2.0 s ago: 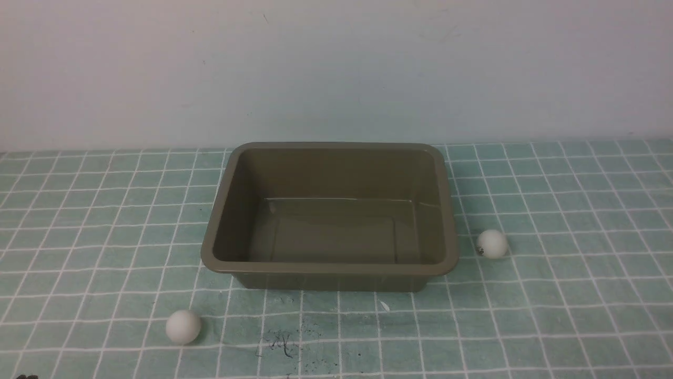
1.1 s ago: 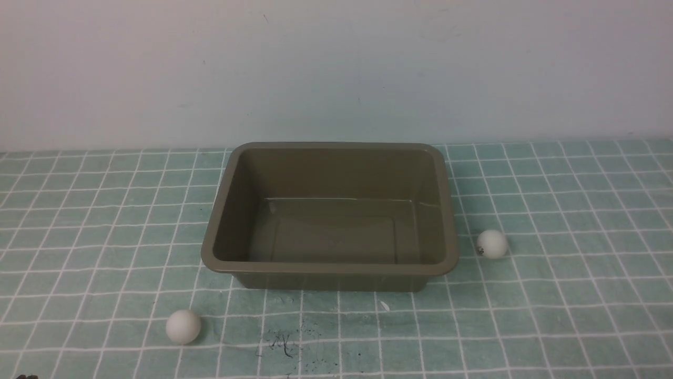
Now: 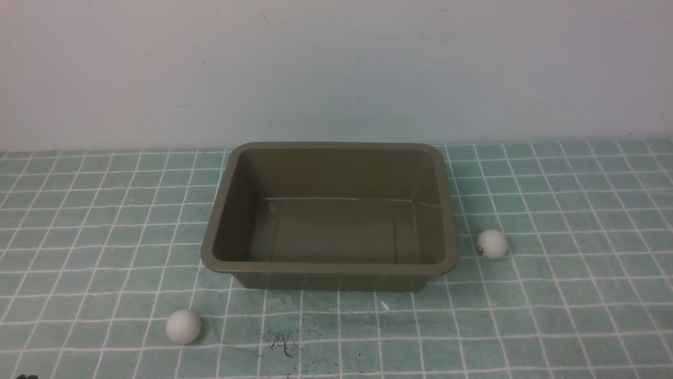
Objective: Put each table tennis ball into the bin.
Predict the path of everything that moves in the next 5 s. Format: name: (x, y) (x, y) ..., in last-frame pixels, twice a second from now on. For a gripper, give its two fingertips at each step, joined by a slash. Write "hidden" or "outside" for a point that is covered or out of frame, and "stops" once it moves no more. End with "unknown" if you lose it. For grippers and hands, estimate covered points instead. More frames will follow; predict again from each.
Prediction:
white table tennis ball: (183, 326) (183, 326) (183, 326) (183, 326) (183, 326) (183, 326) (183, 326) (183, 326) (183, 326) (201, 255) (261, 230)
robot's left gripper: outside outside outside outside (10, 356)/(10, 356) outside (88, 315)/(88, 315) (138, 313)/(143, 313) (165, 317)/(198, 317) (163, 267)/(189, 270) (262, 210)/(287, 218)
robot's right gripper: outside outside outside outside outside outside outside outside (598, 222)/(633, 223) (514, 209)/(550, 208) (478, 252)/(503, 249)

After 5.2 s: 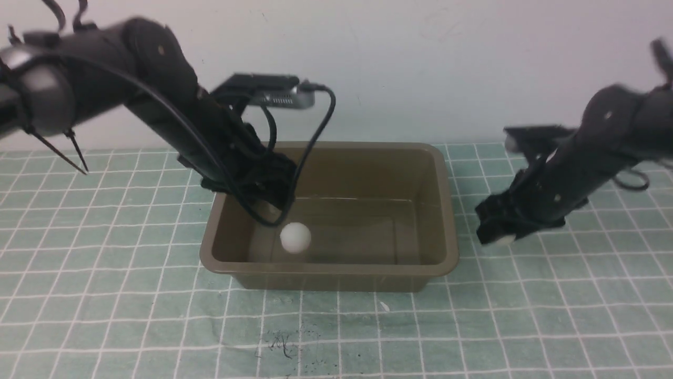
white table tennis ball: (296, 238) (315, 230) (334, 222) (348, 216) (353, 215) stops
white table tennis ball: (502, 231) (458, 234) (413, 237) (383, 238) (375, 234) stops
robot's left gripper: (261, 198)/(288, 204) (171, 177)/(171, 177) (133, 253)/(133, 253) (136, 243)/(136, 243) (86, 262)/(86, 262) (21, 322)/(21, 322) (2, 314)/(2, 314) outside stops
robot's right gripper: (484, 236)/(507, 233) (393, 151)/(424, 146) (602, 27)/(611, 25) outside outside outside outside outside outside outside outside

